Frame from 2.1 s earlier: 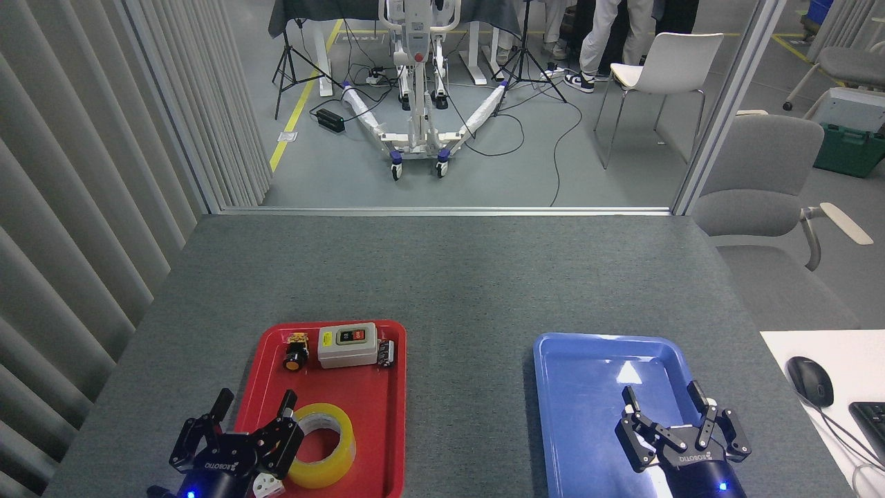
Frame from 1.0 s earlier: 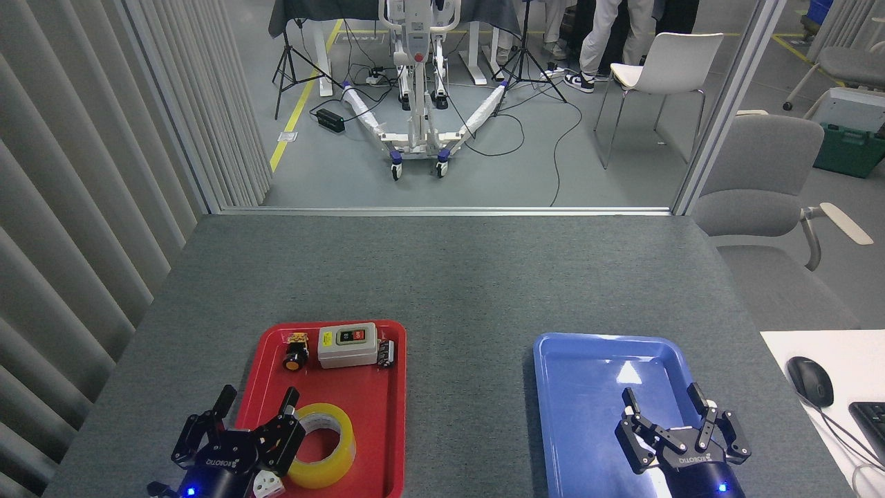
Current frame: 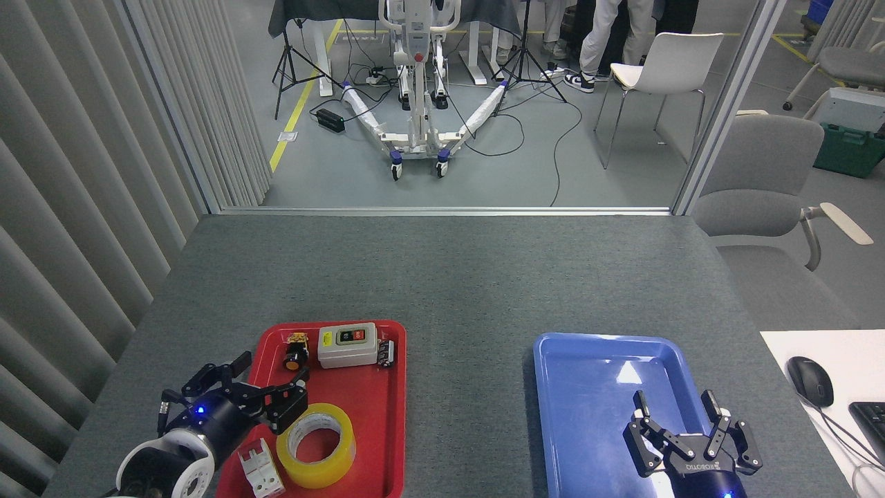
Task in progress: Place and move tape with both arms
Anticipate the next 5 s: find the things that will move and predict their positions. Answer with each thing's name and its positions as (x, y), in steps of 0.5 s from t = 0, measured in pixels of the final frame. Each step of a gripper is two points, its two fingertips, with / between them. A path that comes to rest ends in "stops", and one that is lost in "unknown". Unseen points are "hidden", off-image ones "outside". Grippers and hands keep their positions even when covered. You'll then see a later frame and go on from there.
yellow tape roll: (317, 445) (317, 445) (317, 445) (317, 445) (313, 447) (325, 440) (421, 386) (468, 367) (502, 407) (542, 432) (570, 441)
robot's left gripper: (257, 356)/(309, 371) (285, 377)/(326, 397) (296, 390)/(333, 413) (277, 412)/(309, 434) (283, 425)/(299, 438) (315, 422)/(315, 422) (401, 360)/(401, 360) (466, 343)/(466, 343) (494, 395)/(494, 395) (532, 419)/(532, 419) (564, 420)/(564, 420)
robot's right gripper: (702, 394)/(639, 395) (711, 390)/(646, 390) (717, 394)/(653, 393) (714, 396)/(649, 396) (705, 397)/(640, 397) (701, 396)/(636, 396) (690, 397)/(627, 400) (683, 414)/(621, 422) (643, 441)/(597, 484) (618, 437)/(577, 487) (573, 456)/outside

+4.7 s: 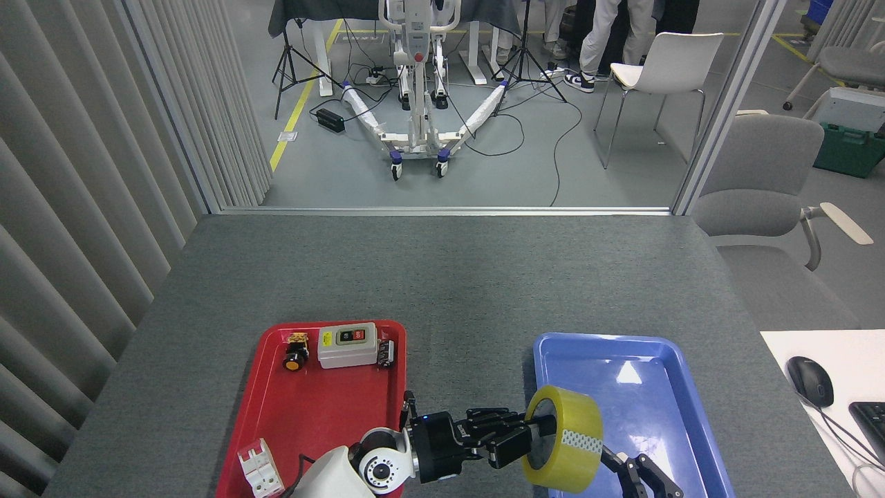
yellow tape roll: (563, 439) (576, 444) (593, 450) (629, 474) (643, 445) (657, 406) (647, 417) (631, 438) (623, 439) stops
robot's left gripper: (555, 420)/(555, 420) (567, 422)/(571, 426) (558, 419)/(581, 445) (532, 397)/(554, 420) (376, 342)/(401, 356) (207, 374)/(263, 375) (196, 401)/(254, 401) (204, 389)/(261, 392) (195, 388)/(253, 390) stops
robot's right gripper: (590, 448)/outside (559, 460)/(534, 496) (569, 470)/(566, 473) (596, 496)/(596, 496) (599, 469)/(597, 470) (624, 404)/(623, 404) (612, 429)/(612, 429) (634, 436)/(580, 432) (639, 422)/(585, 418) (696, 373)/(635, 371) (703, 406)/(639, 402)

